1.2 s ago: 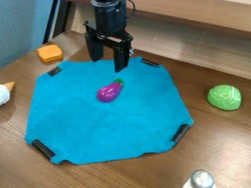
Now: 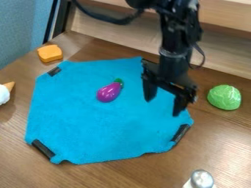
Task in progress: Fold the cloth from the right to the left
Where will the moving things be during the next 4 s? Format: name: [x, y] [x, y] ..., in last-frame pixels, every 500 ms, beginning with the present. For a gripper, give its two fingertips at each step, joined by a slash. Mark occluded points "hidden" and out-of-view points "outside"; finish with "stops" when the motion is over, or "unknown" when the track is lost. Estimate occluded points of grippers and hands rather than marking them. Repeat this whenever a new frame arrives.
blue cloth: [106, 111] [106, 111] [106, 111] [105, 111] [96, 107] [88, 103] [83, 100] [82, 100] [82, 102]
black robot gripper: [149, 101]/[176, 116] [161, 120]/[189, 135] [168, 129]/[185, 138] [167, 130]/[172, 132] [139, 102]/[143, 104] [111, 75]/[115, 76] [87, 64]/[91, 64] [74, 63]/[82, 65] [68, 66]/[85, 68]

